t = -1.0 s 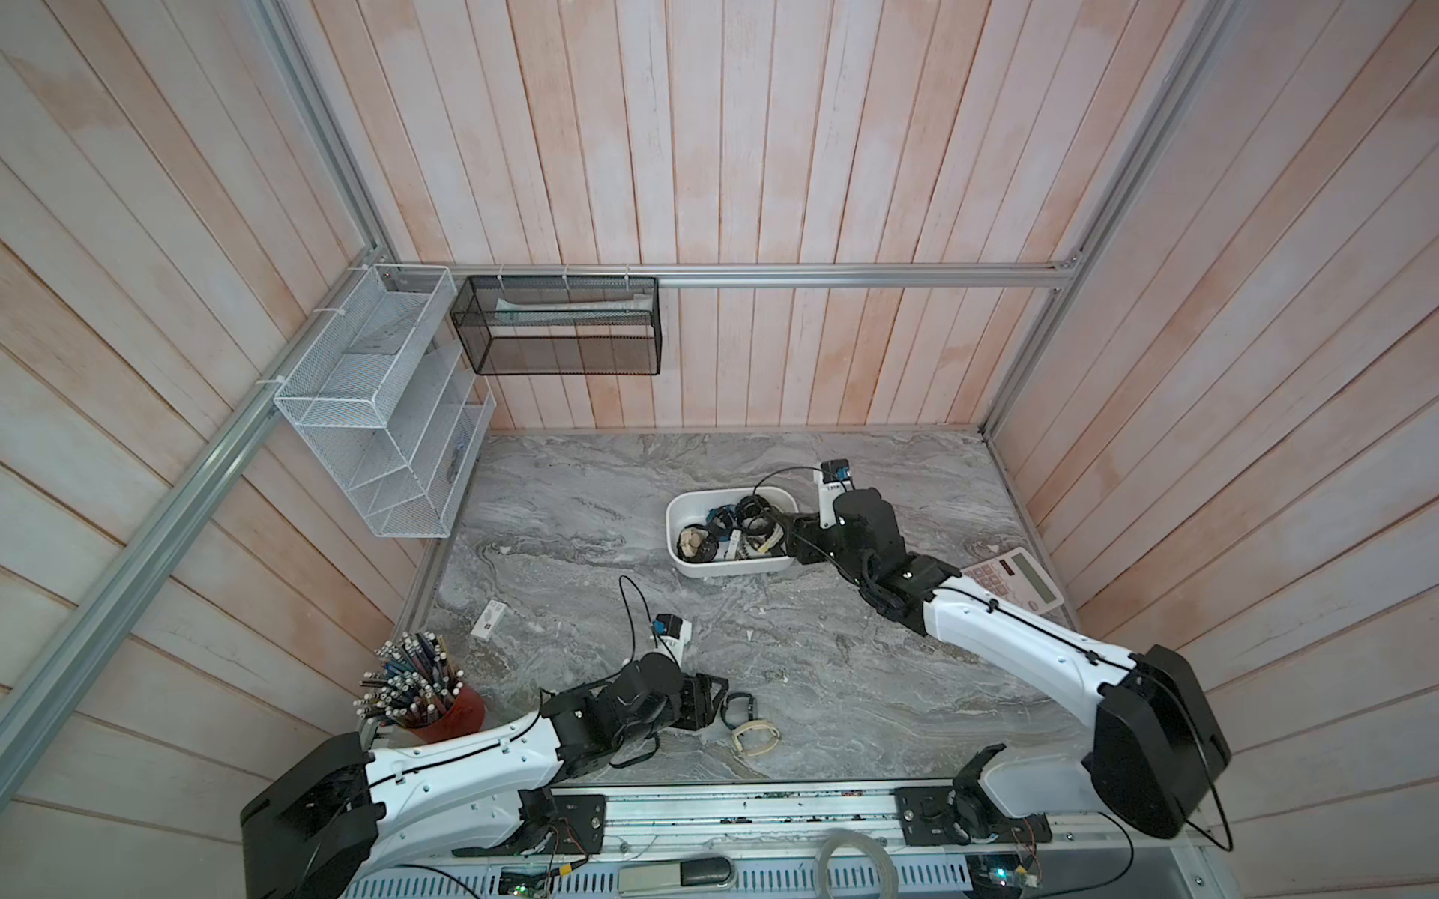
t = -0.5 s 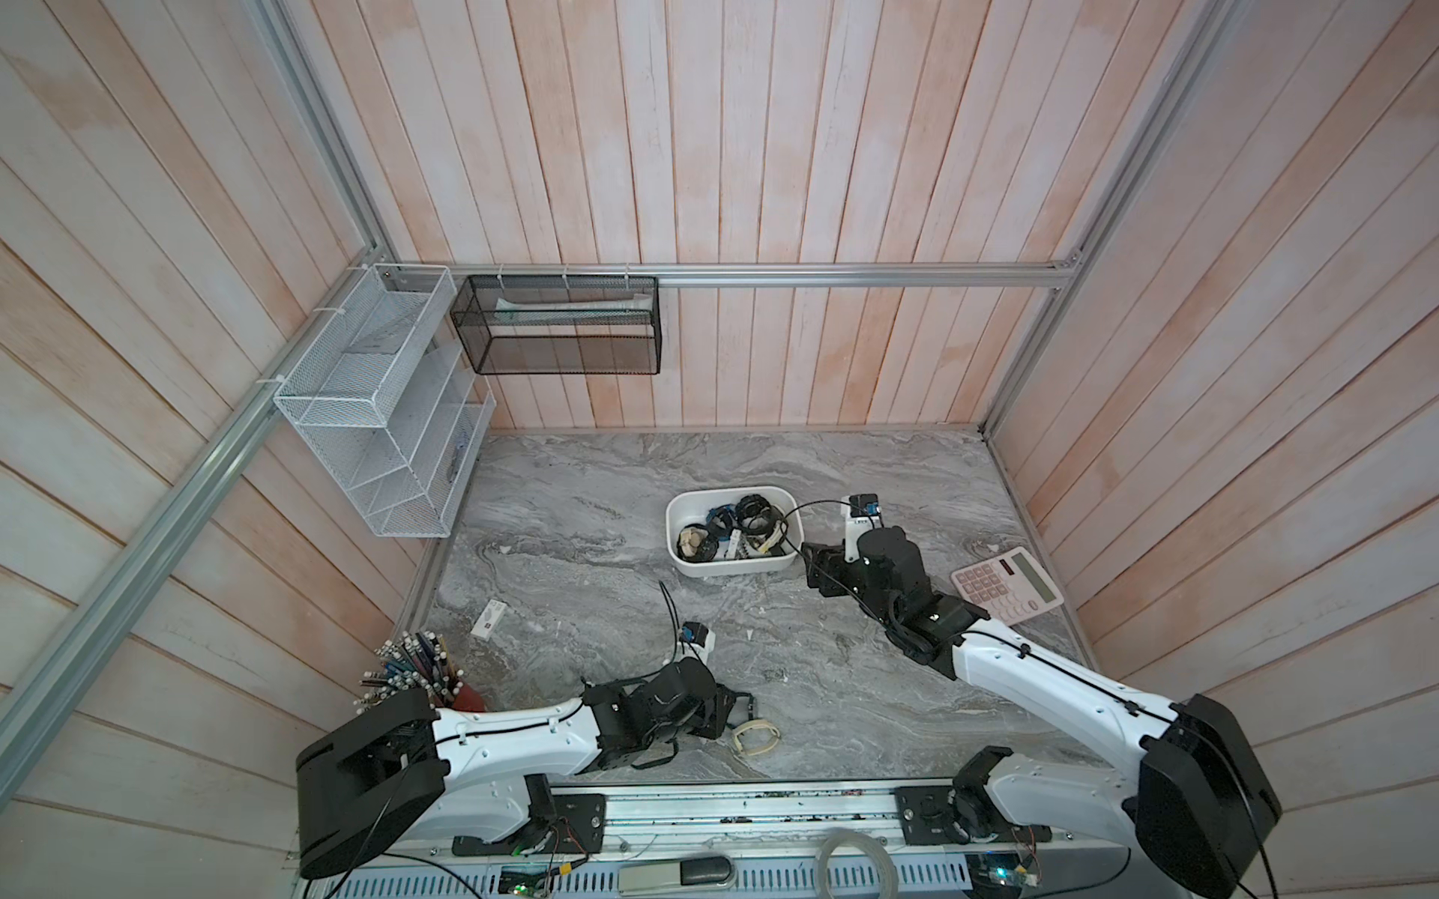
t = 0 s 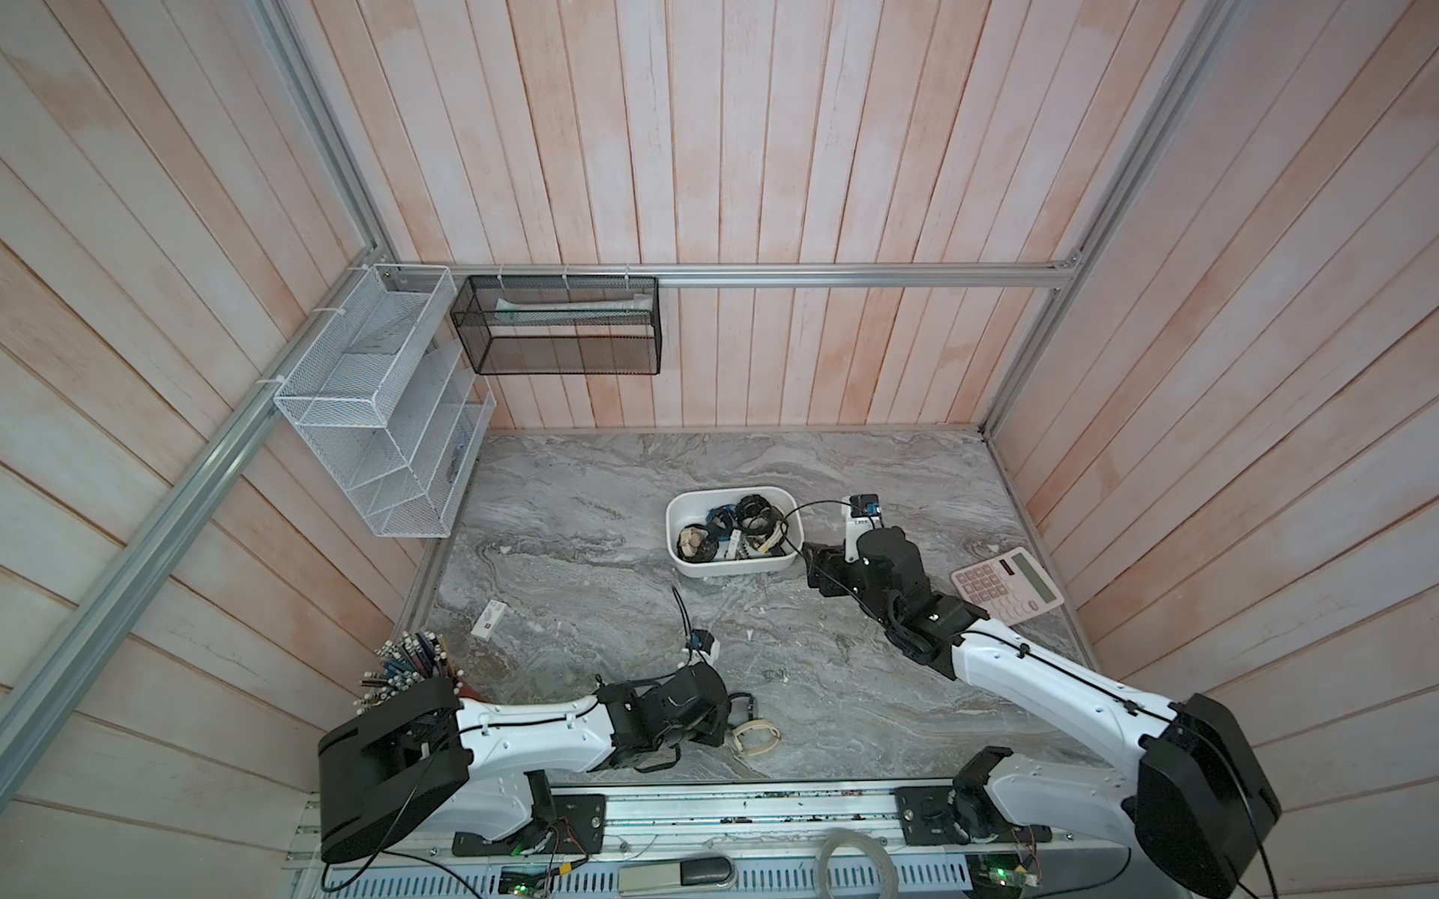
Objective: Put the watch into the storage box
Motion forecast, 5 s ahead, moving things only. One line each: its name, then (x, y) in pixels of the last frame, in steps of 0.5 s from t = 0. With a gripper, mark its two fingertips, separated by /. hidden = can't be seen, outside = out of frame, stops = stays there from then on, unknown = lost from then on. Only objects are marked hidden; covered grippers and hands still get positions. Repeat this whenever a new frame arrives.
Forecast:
black watch: (737, 710) (743, 708) (749, 648) (726, 553) (701, 502) (694, 500) (693, 512) stops
robot's left gripper: (716, 705)/(731, 708) (735, 698)/(737, 698) (731, 656)/(732, 657) (704, 523)/(705, 523) (689, 491)/(690, 491) (685, 494)/(686, 494) (676, 492)/(705, 491) (641, 535)/(686, 537) (628, 580)/(675, 577) stops
robot's right gripper: (803, 546)/(840, 542) (803, 545)/(841, 542) (804, 545)/(842, 541) (810, 543)/(848, 540) (812, 549)/(850, 545) (817, 547)/(856, 543) (821, 544)/(859, 541) (812, 552)/(849, 547) (784, 604)/(812, 596) (762, 688)/(782, 679) (765, 724)/(780, 715)

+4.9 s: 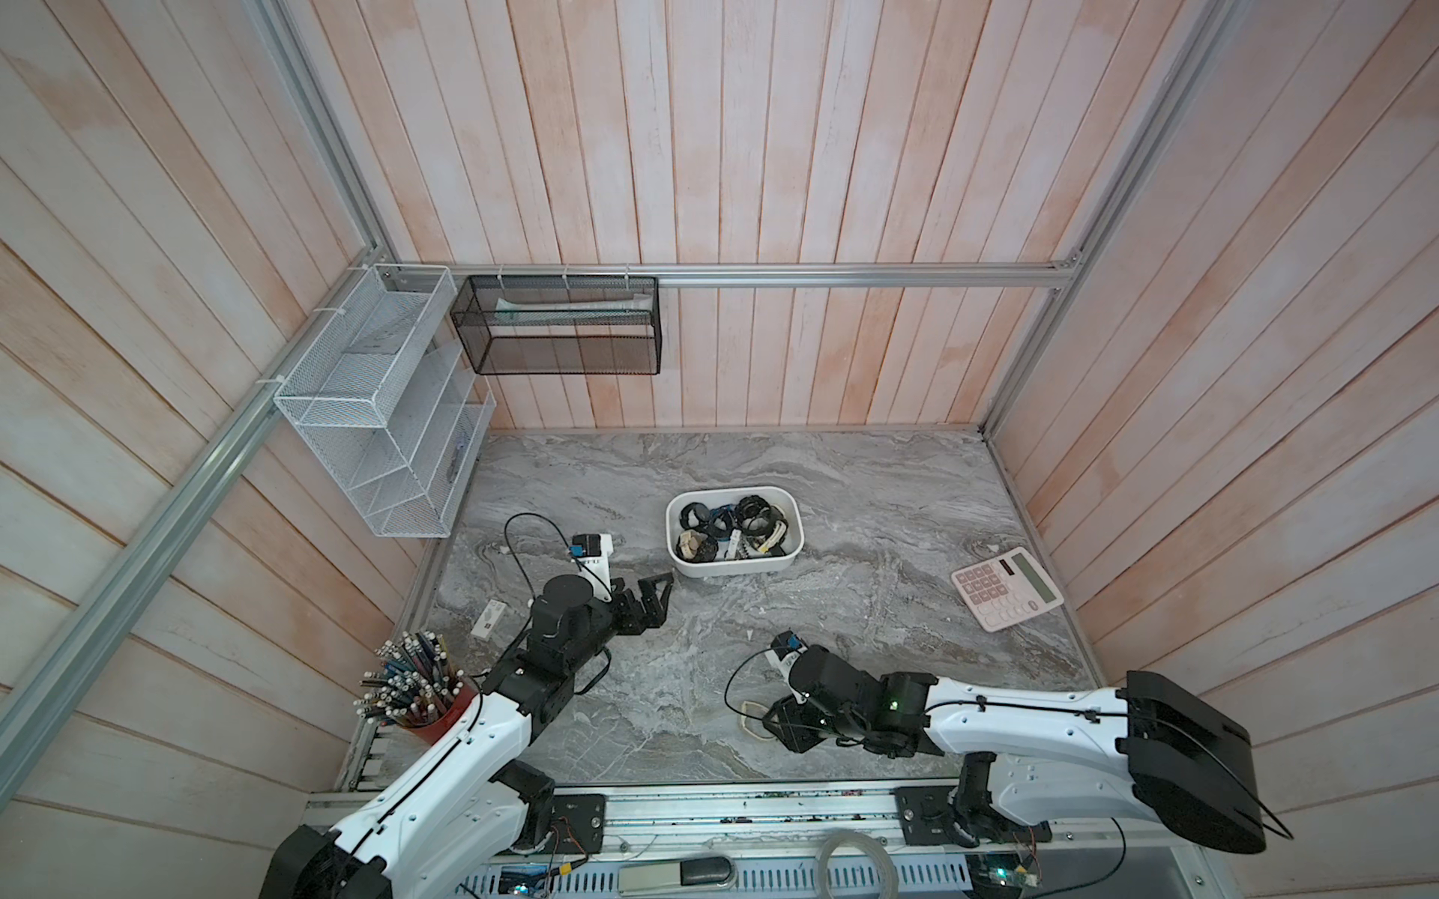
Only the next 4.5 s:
beige watch: (760, 721) (756, 709) (749, 655) (737, 536) (715, 501) (717, 511) stops
robot's left gripper: (625, 581)/(671, 578) (623, 584)/(670, 580) (619, 583)/(666, 579) (617, 588)/(664, 584) (617, 595)/(663, 589) (610, 595)/(658, 589) (597, 588)/(647, 583) (534, 579)/(596, 574) (516, 555)/(572, 547) (518, 545)/(574, 537)
robot's right gripper: (763, 722)/(780, 713) (766, 720)/(769, 719) (751, 638)/(753, 637) (746, 512)/(747, 512) (731, 498)/(732, 497) (714, 491)/(746, 477) (770, 524)/(818, 509) (907, 547)/(966, 555) (923, 548)/(979, 557) (927, 536)/(983, 545)

